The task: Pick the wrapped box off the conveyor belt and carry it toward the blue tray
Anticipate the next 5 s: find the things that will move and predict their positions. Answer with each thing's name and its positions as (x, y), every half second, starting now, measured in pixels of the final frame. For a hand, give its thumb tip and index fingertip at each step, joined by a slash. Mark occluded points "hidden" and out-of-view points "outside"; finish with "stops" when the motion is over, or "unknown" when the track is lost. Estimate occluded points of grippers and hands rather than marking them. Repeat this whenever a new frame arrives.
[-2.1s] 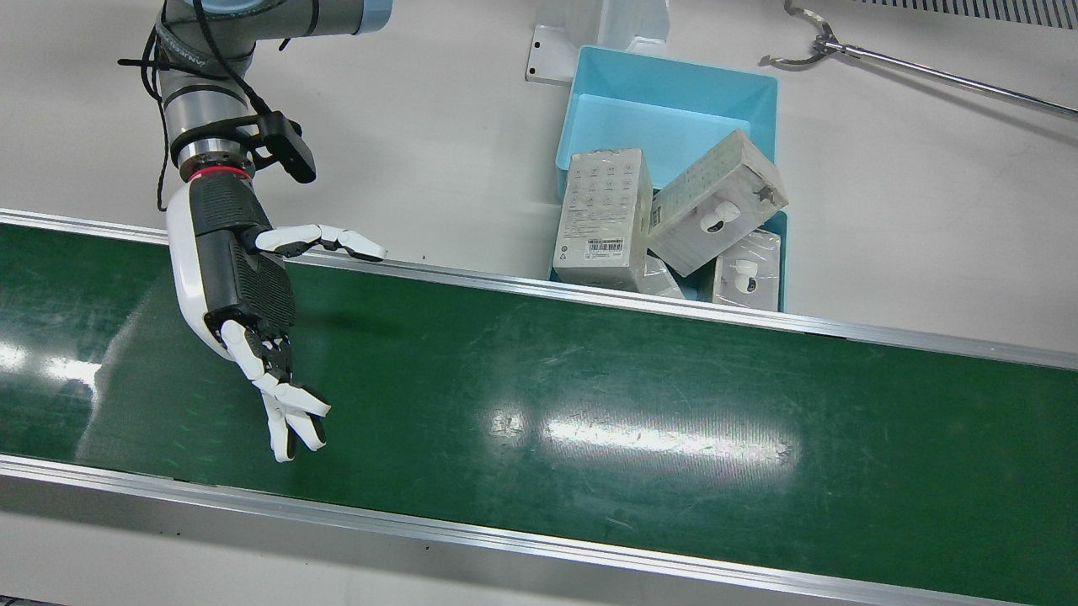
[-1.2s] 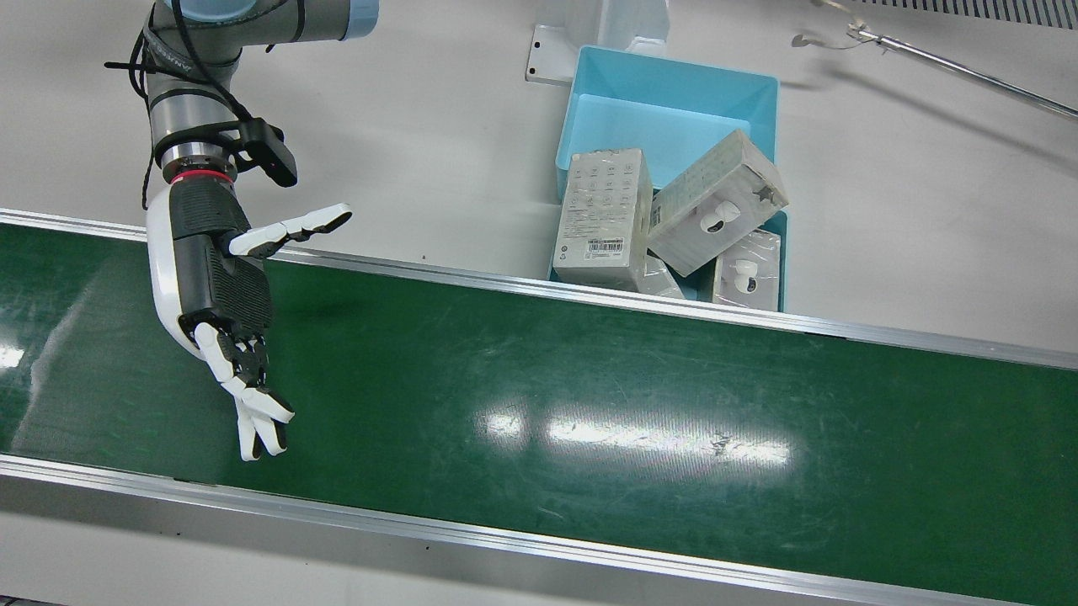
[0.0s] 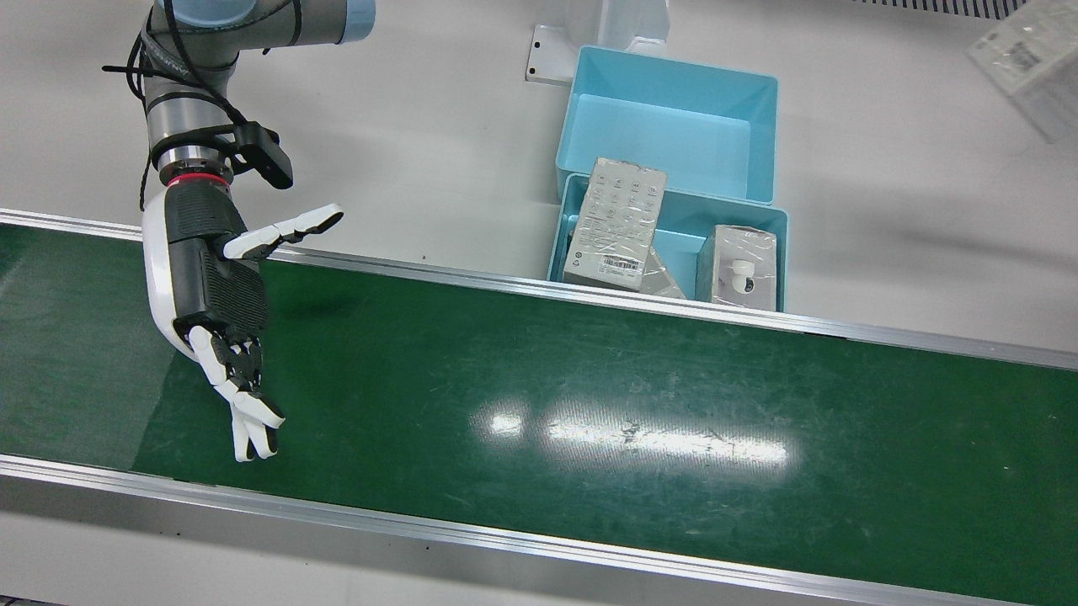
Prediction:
large wrapped white box: hidden hidden hidden hidden (1063, 488) (1051, 484) (1035, 477) (1018, 469) (1001, 462) (977, 455) (946, 449)
small white box with product picture: (1038, 61) (1038, 123) (1038, 186) (1038, 212) stops
small white box with barcode: (615, 226) (615, 226) (615, 226) (615, 226) (615, 226) (615, 226) (624, 230) (635, 235) (646, 240) (875, 271) (1039, 301)
long metal grabber tool: hidden hidden (822, 172) (834, 165) (856, 153) (823, 147) (832, 171) (857, 202) (883, 234) hidden hidden

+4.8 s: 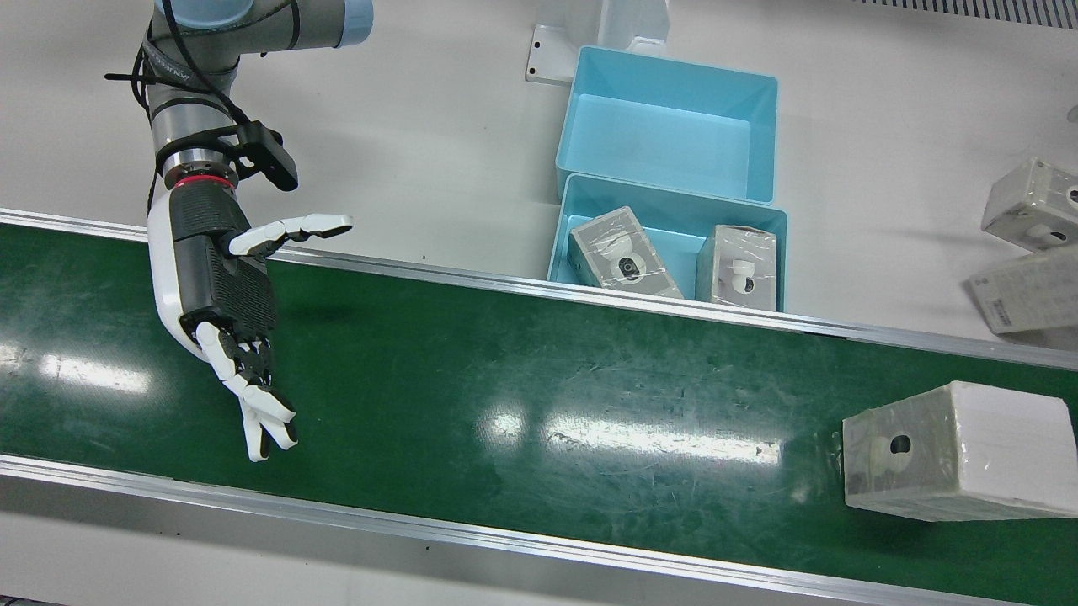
large wrapped white box: (960, 451) (918, 446) (876, 440) (833, 433) (790, 427) (748, 420) (706, 414) (665, 408) (621, 402) (573, 396) (526, 390)
small white box with barcode: (1033, 291) (1051, 319) (1066, 342) stops
small white box with product picture: (627, 259) (627, 259) (626, 259) (625, 261) (624, 262) (624, 263) (625, 263) (626, 264) (698, 243) (826, 204) (954, 165)
long metal grabber tool: hidden hidden (867, 229) (856, 239) (846, 249) (840, 244) (842, 211) (845, 178) hidden hidden hidden
five-fingered robot hand: (350, 226)/(295, 416) (346, 228)/(294, 413) (339, 233)/(290, 412) (326, 243)/(271, 416) (313, 254)/(252, 420) (309, 264)/(246, 428) (320, 271)/(258, 442) (332, 278)/(271, 457) (339, 279)/(279, 461) (343, 276)/(283, 456) (348, 273)/(287, 452)

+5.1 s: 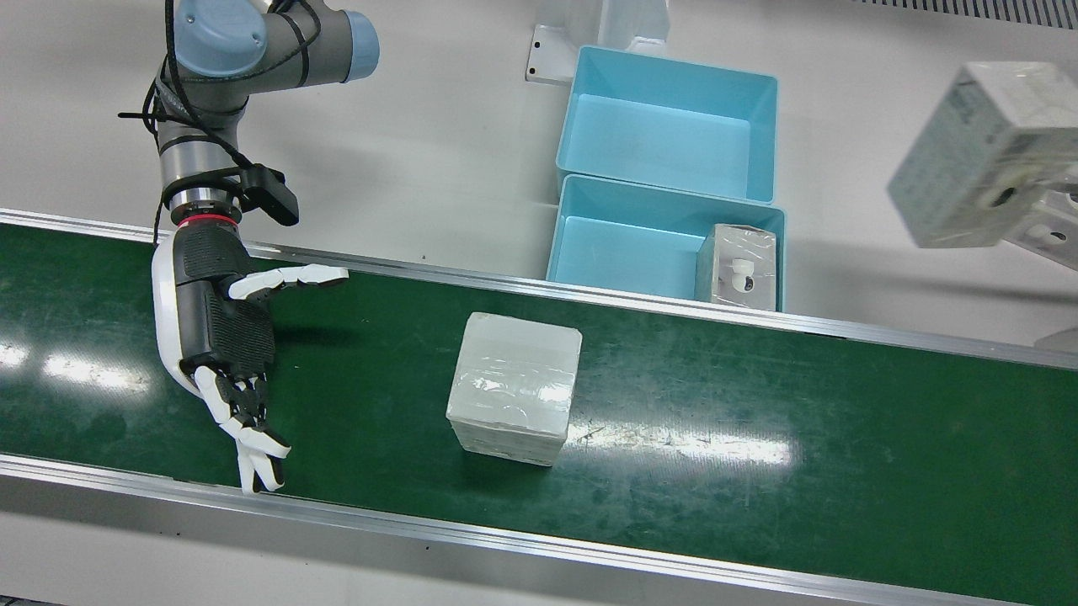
large wrapped white box: (514, 389) (471, 382) (429, 376) (387, 370) (348, 365) (308, 361) (288, 356) (356, 293) (480, 211) (601, 148) (722, 85)
small white box with product picture: (987, 155) (996, 193) (1005, 232) (1011, 256) stops
five-fingered robot hand: (349, 273)/(288, 451) (345, 275)/(284, 453) (342, 278)/(280, 455) (339, 281)/(282, 457) (336, 287)/(291, 459) (333, 292)/(301, 460) (326, 293)/(296, 438) (371, 228)/(351, 386) (471, 142)/(471, 315) (582, 77)/(600, 237) (692, 12)/(728, 160)

